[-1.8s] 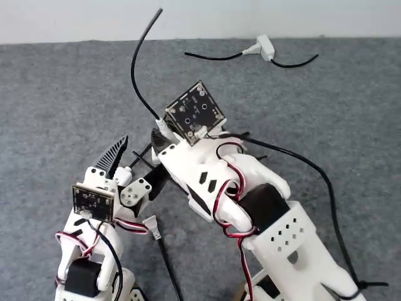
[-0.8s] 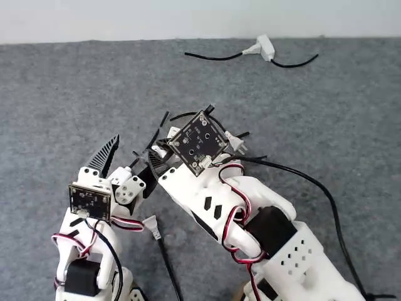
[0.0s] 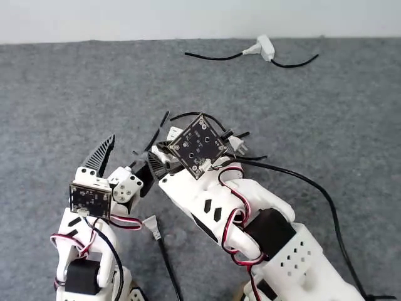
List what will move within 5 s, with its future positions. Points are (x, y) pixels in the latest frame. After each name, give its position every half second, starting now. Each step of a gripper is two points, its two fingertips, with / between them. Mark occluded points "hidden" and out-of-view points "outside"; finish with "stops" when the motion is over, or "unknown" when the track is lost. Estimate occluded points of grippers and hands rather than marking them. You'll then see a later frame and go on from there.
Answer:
white plug with curved black cord: (162, 156) (164, 159) (165, 161) (165, 161) hidden hidden hidden hidden hidden (185, 208) (187, 164)
left gripper: (114, 134)/(154, 152) (98, 133)/(145, 143) (88, 133)/(139, 137) (73, 134)/(124, 133) (52, 135)/(102, 127) (50, 135)/(100, 127) (52, 136)/(102, 127) (54, 136)/(104, 128) (59, 135)/(108, 129) (63, 135)/(112, 129) (72, 133)/(122, 130)
right gripper: (148, 151)/(231, 130) (152, 155)/(232, 125) (153, 157)/(233, 123) (152, 167)/(209, 127) (156, 186)/(164, 130) (170, 195)/(151, 137) (184, 205)/(153, 159) (187, 213)/(157, 174) (188, 219)/(174, 196) (188, 208)/(184, 194) (187, 133)/(190, 126)

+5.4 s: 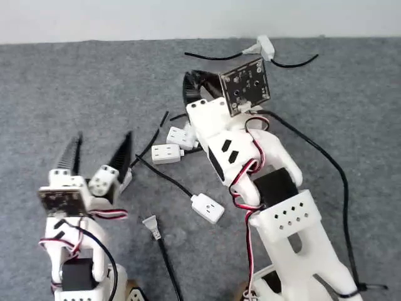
white plug with curved black cord: (189, 129) (207, 157) (211, 156) stops
white socket block with black cord: (207, 208) (207, 208) (207, 209) (205, 213) (203, 216) (201, 219) (199, 222) stops
left gripper: (80, 132)/(130, 130) (90, 134)/(138, 135) (88, 138)/(135, 139) (111, 147)/(154, 158) (108, 157)/(153, 167) (106, 167)/(151, 175) (103, 177)/(150, 184) (97, 194)/(147, 202) (127, 198)/(177, 209) (133, 208)/(180, 214) (138, 221)/(182, 223)
right gripper: (187, 73)/(194, 71) (177, 86)/(184, 83) (191, 151)/(199, 147) (198, 196)/(206, 191) (199, 200)/(207, 196) (200, 204)/(208, 200) (202, 208)/(210, 204) stops

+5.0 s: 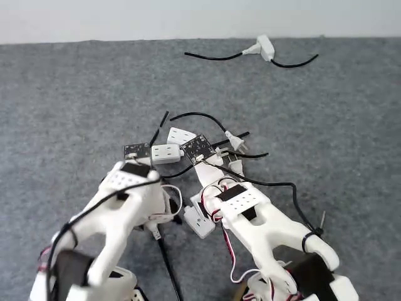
white plug with straight black cord: (153, 228) (155, 226) (156, 224) (150, 221) (141, 209) (139, 164) (128, 160) (131, 170) (167, 135) (178, 137) (180, 151)
white socket block with black cord: (199, 222) (199, 222) (198, 222) (198, 222) (198, 222) (198, 222) (198, 222) (193, 225) (173, 237) (174, 238) (181, 236)
left gripper: (138, 221)/(182, 223) (143, 227)/(183, 219) (146, 221)/(172, 216) (140, 217)/(159, 214) (132, 204)/(148, 203) (132, 159)/(148, 157) (122, 152)/(139, 154) (128, 144)/(145, 149) (160, 127)/(176, 134) (166, 135)/(181, 146) (164, 150)/(177, 165)
right gripper: (202, 208)/(210, 204) (202, 208)/(210, 204) (202, 208)/(210, 204) (202, 208)/(210, 204) (202, 208)/(210, 204) (202, 208)/(210, 204) (202, 208)/(210, 204) (197, 212)/(205, 208) (180, 225)/(186, 219) (192, 205)/(199, 199) (213, 175)/(221, 170)

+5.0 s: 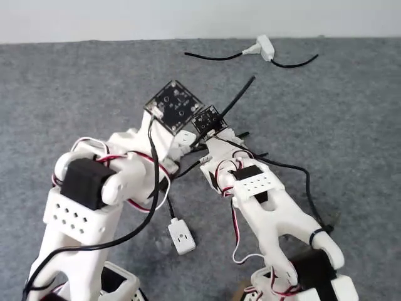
white plug with straight black cord: (180, 151) (185, 150) (191, 145) (200, 141) stops
left gripper: (164, 150)/(177, 165) (169, 148)/(182, 160) (177, 141)/(189, 150) (136, 138)/(155, 142) (99, 136)/(126, 135) (78, 134)/(121, 127) (70, 134)/(120, 120) stops
right gripper: (213, 175)/(221, 170) (212, 170)/(220, 165) (212, 164)/(220, 159) (208, 168)/(216, 163) (211, 163)/(223, 158) (201, 155)/(217, 150) (193, 149)/(214, 144) (197, 146)/(221, 141) (203, 145)/(227, 141) (201, 145)/(224, 142) (195, 144)/(212, 141)

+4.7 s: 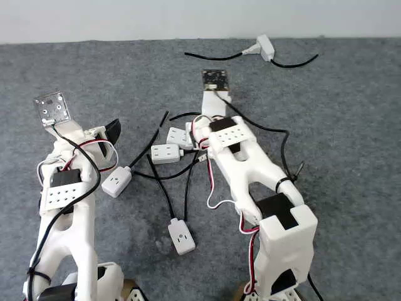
white plug with straight black cord: (203, 139) (200, 138) (198, 143) (179, 143) hidden hidden hidden hidden hidden hidden (229, 223)
white multi-outlet block with black cord: (182, 138) (176, 137) (172, 142) stops
left gripper: (69, 134)/(118, 119) (69, 134)/(118, 119) (69, 134)/(118, 119) (78, 129)/(128, 127) (95, 144)/(143, 169) (99, 147)/(146, 174) (100, 147)/(147, 175) (112, 148)/(156, 177) (112, 146)/(153, 172) (116, 147)/(155, 173) (134, 151)/(170, 182)
right gripper: (197, 145)/(217, 142) (193, 144)/(208, 140) (191, 144)/(206, 140) (175, 147)/(185, 136) (169, 193)/(179, 179) (172, 199)/(180, 184) (169, 207)/(178, 188) (170, 208)/(181, 185) (174, 211)/(197, 169) (175, 212)/(200, 166) (174, 212)/(200, 166)

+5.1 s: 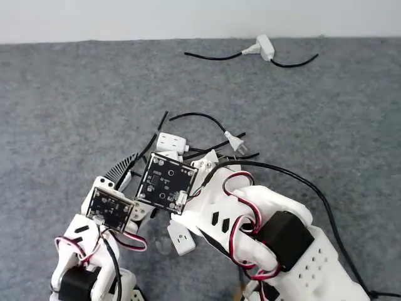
left gripper: (138, 152)/(174, 184) (116, 143)/(157, 156) (106, 139)/(151, 145) (106, 140)/(151, 145) (105, 141)/(150, 145) (105, 142)/(150, 145) (105, 142)/(150, 145) (105, 142)/(150, 145) (112, 138)/(154, 144) (123, 148)/(166, 164) (124, 151)/(166, 172)
right gripper: (174, 212)/(200, 166) (214, 173)/(248, 142) (230, 164)/(264, 139) (228, 175)/(261, 152) (226, 187)/(257, 165) (229, 188)/(257, 170) (229, 183)/(256, 167) (229, 177)/(249, 165) (219, 165)/(235, 154) (189, 173)/(201, 160) (180, 188)/(190, 174)

